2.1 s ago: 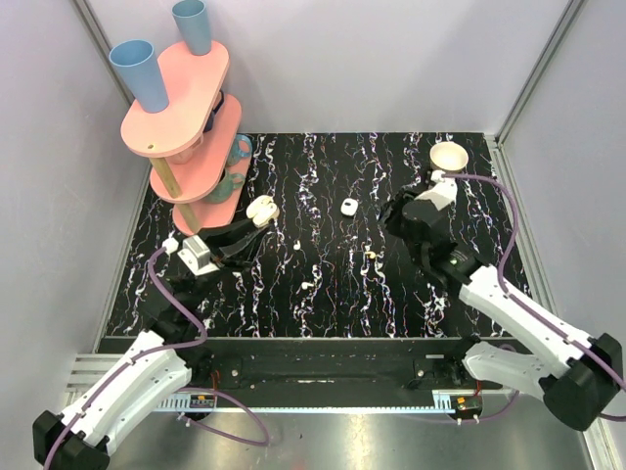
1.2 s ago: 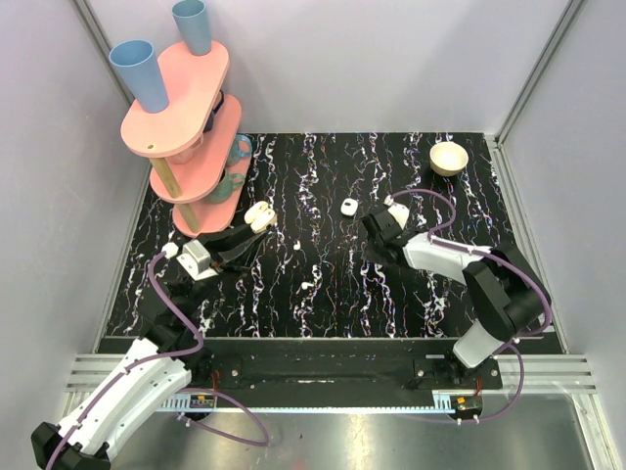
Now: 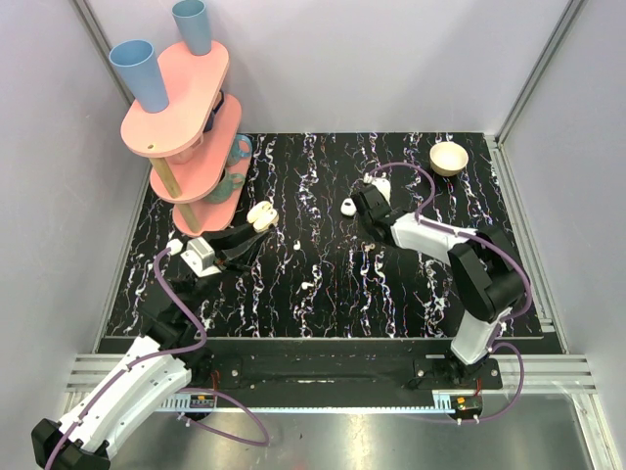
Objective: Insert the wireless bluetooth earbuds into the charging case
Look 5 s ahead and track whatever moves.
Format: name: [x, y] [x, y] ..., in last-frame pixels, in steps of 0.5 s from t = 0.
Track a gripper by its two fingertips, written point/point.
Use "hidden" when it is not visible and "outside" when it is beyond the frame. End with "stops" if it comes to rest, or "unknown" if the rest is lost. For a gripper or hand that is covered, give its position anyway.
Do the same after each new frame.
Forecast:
right gripper: [366, 233]/[373, 230] [374, 238]/[379, 231] [372, 240]/[377, 233] [371, 242]/[377, 235] [371, 240]/[378, 235] [372, 240]/[379, 236] [373, 242]/[379, 238] [371, 241]/[379, 244] stops

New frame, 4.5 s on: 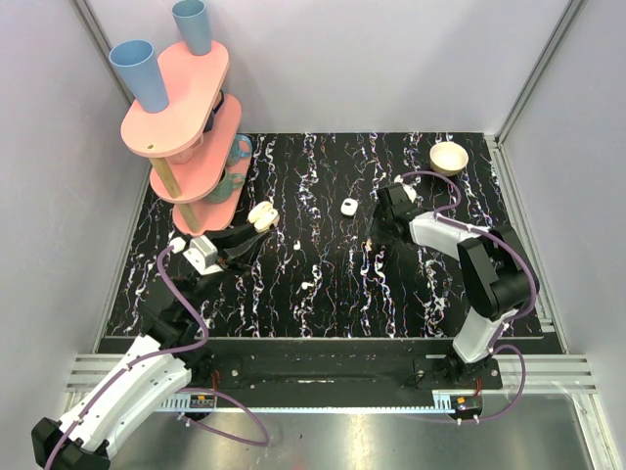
cream charging case: [263, 216] [264, 216] [264, 216] [264, 216] [265, 216] [260, 215] [254, 213] [254, 213] [253, 213] [244, 210] [230, 208]
cream earbud: [368, 245] [368, 245] [368, 245] [367, 245] [367, 246] [361, 251] [354, 257] [353, 258] [353, 258] [353, 255] hidden
left gripper: [255, 224]/[270, 230] [256, 224]/[270, 230] [256, 224]/[271, 230] [257, 224]/[271, 230] [257, 224]/[272, 229] [252, 224]/[267, 228] [246, 223]/[262, 226] [246, 222]/[262, 226] [245, 222]/[261, 226] [237, 219]/[253, 223] [224, 218]/[240, 220]
right gripper: [370, 237]/[382, 244] [369, 238]/[382, 244] [369, 239]/[381, 244] [367, 239]/[380, 244] [365, 241]/[378, 244] [357, 245]/[369, 248] [349, 251]/[360, 253] [350, 254]/[361, 256] [348, 254]/[359, 256] [343, 250]/[354, 252] [333, 255]/[344, 258]

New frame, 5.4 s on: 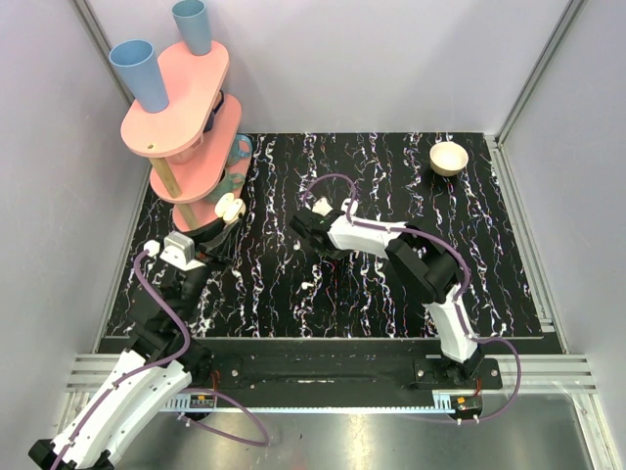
cream charging case: [230, 208] [230, 208] [240, 208] stops
left gripper: [224, 218]/[240, 220] [224, 218]/[240, 220] [233, 218]/[249, 220] stops
right gripper: [328, 257]/[338, 259] [332, 249]/[342, 251] [341, 248]/[356, 249] [346, 248]/[362, 249] stops

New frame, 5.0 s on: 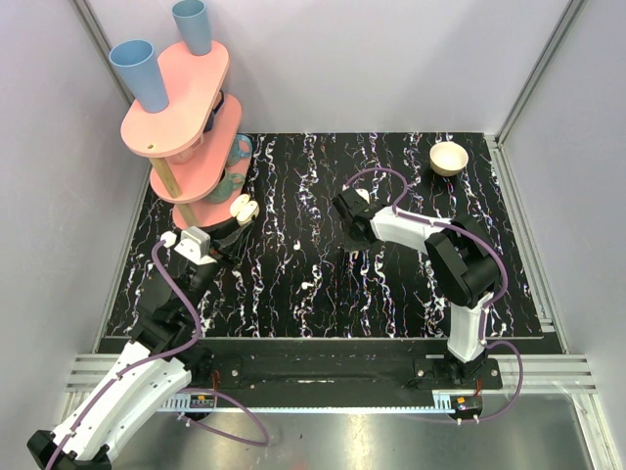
cream charging case: [245, 209] [245, 209] [245, 209] [248, 207] [257, 205] [267, 207] [274, 210] stops
cream earbud: [354, 253] [354, 253] [354, 253] [355, 255] hidden [309, 183] [295, 194] [281, 203] stops
left gripper: [238, 218]/[253, 221] [238, 218]/[253, 221] [238, 218]/[253, 221] [241, 216]/[257, 219] [250, 214]/[265, 217] [258, 216]/[273, 221] [265, 218]/[279, 224] stops
right gripper: [349, 250]/[359, 250] [349, 250]/[359, 250] [350, 250]/[359, 250] [349, 240]/[357, 241] [338, 215]/[345, 215] [314, 197]/[322, 192] [292, 199]/[298, 192] [278, 208]/[284, 201] stops

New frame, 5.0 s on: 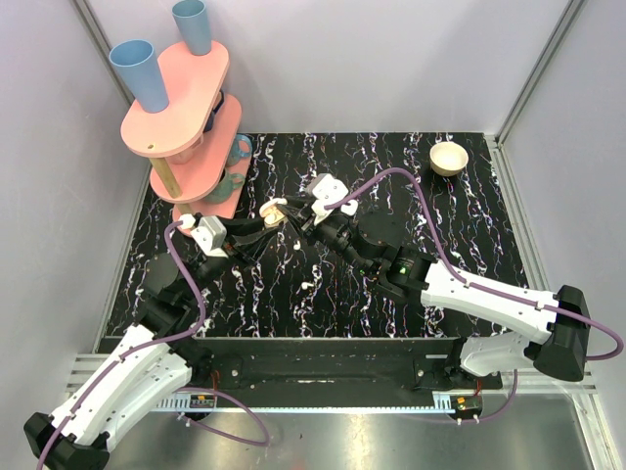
cream charging case: [273, 211] [273, 211] [273, 212] [272, 213] [272, 213] [272, 213] [269, 211] [272, 215] [281, 223] [289, 231] [292, 235]
left gripper: [265, 219]/[279, 226] [265, 219]/[279, 226] [265, 220]/[278, 227] [264, 221]/[278, 228] [264, 221]/[278, 229] [263, 221]/[277, 229] [261, 219]/[276, 226] [264, 222]/[279, 229] [272, 228]/[285, 237] [280, 235]/[292, 245] [283, 237]/[294, 248]
right gripper: [278, 206]/[285, 199] [277, 206]/[285, 199] [276, 207]/[284, 200] [275, 209]/[283, 202] [275, 210]/[283, 203] [276, 213]/[283, 204] [278, 216]/[291, 200] [284, 220]/[293, 200] [291, 224]/[290, 203] [298, 228]/[286, 206] [302, 231]/[285, 210]

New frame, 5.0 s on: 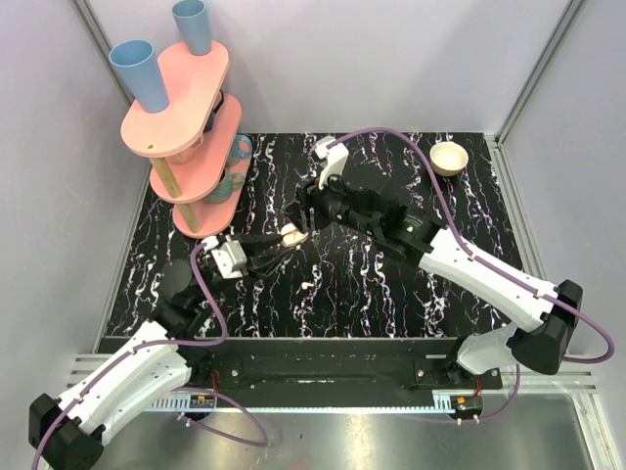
cream charging case: [292, 235] [291, 235] [293, 223] [284, 237] [274, 251] [276, 256] [274, 259] [269, 259] stops
left gripper: [283, 237]/[294, 248] [282, 235]/[294, 245] [285, 225]/[295, 233] [276, 237]/[286, 244] [266, 248]/[277, 255] [269, 253]/[279, 260] [267, 256]/[277, 262] [260, 250]/[270, 258] [232, 219]/[256, 235] [226, 208]/[258, 226] [232, 212]/[264, 228]
right gripper: [302, 231]/[285, 210] [305, 236]/[289, 217] [329, 223]/[324, 204] [330, 231]/[322, 213] [331, 239]/[320, 222] [331, 239]/[320, 222] [331, 237]/[320, 221] [333, 234]/[324, 218] [347, 218]/[347, 202] [350, 214]/[354, 201] [348, 212]/[358, 207]

